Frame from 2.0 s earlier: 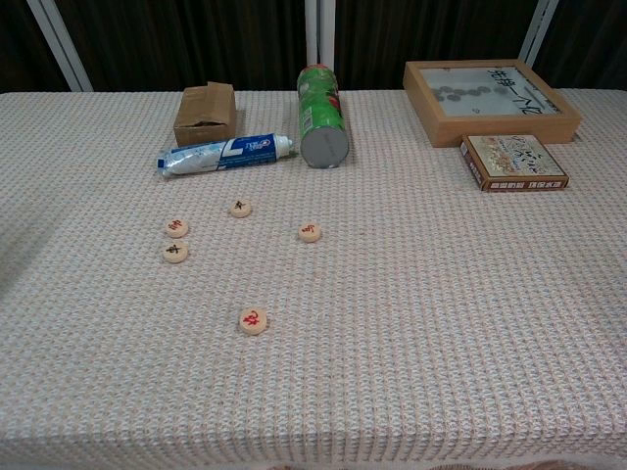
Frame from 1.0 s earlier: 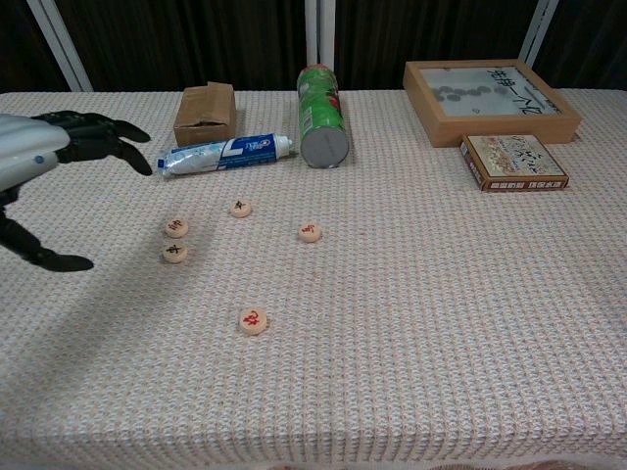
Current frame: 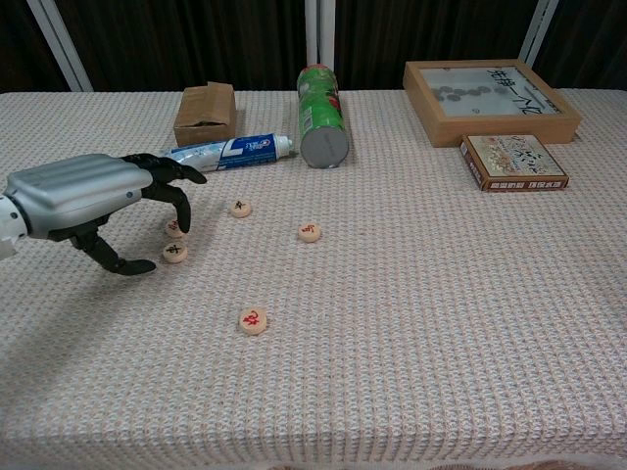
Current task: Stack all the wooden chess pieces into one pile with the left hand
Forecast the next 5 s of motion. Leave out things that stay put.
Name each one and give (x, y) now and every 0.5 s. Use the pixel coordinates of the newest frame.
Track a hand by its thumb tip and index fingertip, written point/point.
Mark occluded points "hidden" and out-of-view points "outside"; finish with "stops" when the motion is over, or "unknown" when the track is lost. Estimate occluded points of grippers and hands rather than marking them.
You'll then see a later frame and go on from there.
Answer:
wooden chess piece with black character: (175, 253) (175, 253) (172, 253) (169, 244) (177, 220) (168, 222) (173, 221) stops
left robot hand: (154, 265)/(185, 231) (165, 267)/(186, 242) (166, 264)/(183, 245) (163, 256)/(180, 234) (171, 232)/(186, 211) (162, 234)/(175, 213) (165, 228)/(180, 211) (178, 220)/(206, 185) (225, 220)/(248, 178) (235, 217)/(251, 190) (235, 220)/(249, 197)

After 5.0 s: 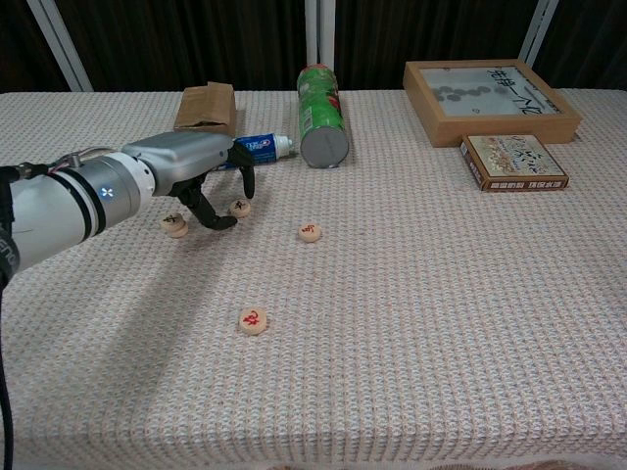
wooden chess piece with black character: (240, 209) (240, 209) (236, 204) (195, 202) (170, 210) (168, 214) (171, 217) (172, 217) (172, 217) hidden (172, 217)
left robot hand: (235, 220)/(249, 197) (238, 220)/(246, 203) (235, 214)/(243, 195) (193, 213)/(203, 193) (168, 222)/(177, 202) (167, 227)/(176, 207) (168, 229)/(179, 207) (157, 227)/(175, 200) (131, 253)/(156, 212) (187, 346)/(220, 292) (221, 346)/(252, 295)

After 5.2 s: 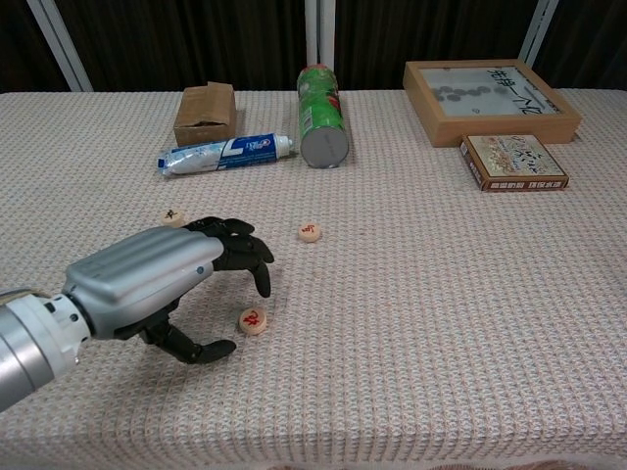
wooden chess piece with red character: (253, 321) (253, 321) (252, 322) (246, 317) (212, 274) (152, 207) (160, 207) (170, 207) stops
left robot hand: (234, 346)/(265, 296) (244, 343)/(266, 302) (247, 340)/(263, 306) (243, 332)/(255, 304) (209, 290)/(222, 261) (150, 221)/(161, 195) (158, 218)/(167, 197) (168, 218)/(176, 197) (169, 220)/(177, 199) (169, 218)/(185, 188) (188, 216)/(218, 168)

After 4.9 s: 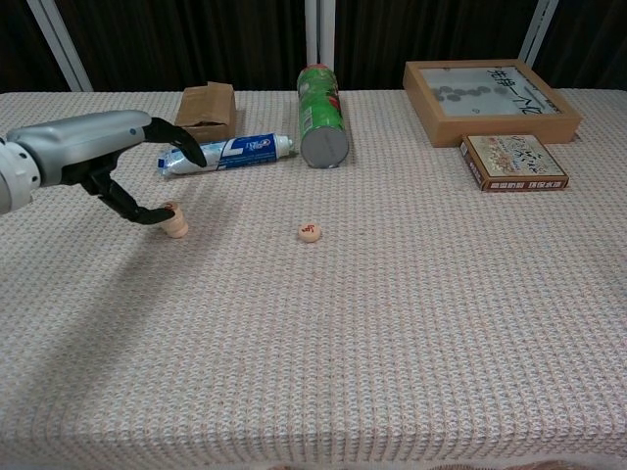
wooden chess piece with red character: (310, 232) (310, 232) (310, 232) (310, 232) (310, 232) (307, 235) (306, 223) (258, 184) (177, 191) (170, 200) (168, 200)
left robot hand: (173, 212)/(204, 164) (246, 228)/(276, 182) (275, 239)/(295, 205) (288, 248)/(304, 222) (302, 245)/(315, 224) (304, 245)/(310, 225) (302, 233)/(310, 211) (252, 196)/(261, 172) (172, 202)/(181, 179) (167, 211)/(174, 188) (164, 211)/(172, 189)

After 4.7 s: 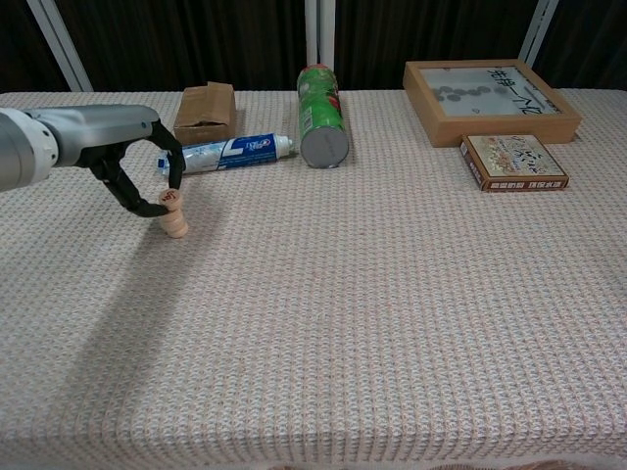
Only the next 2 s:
robot's left hand: (179, 184) (175, 187) (172, 187) (135, 152) unknown

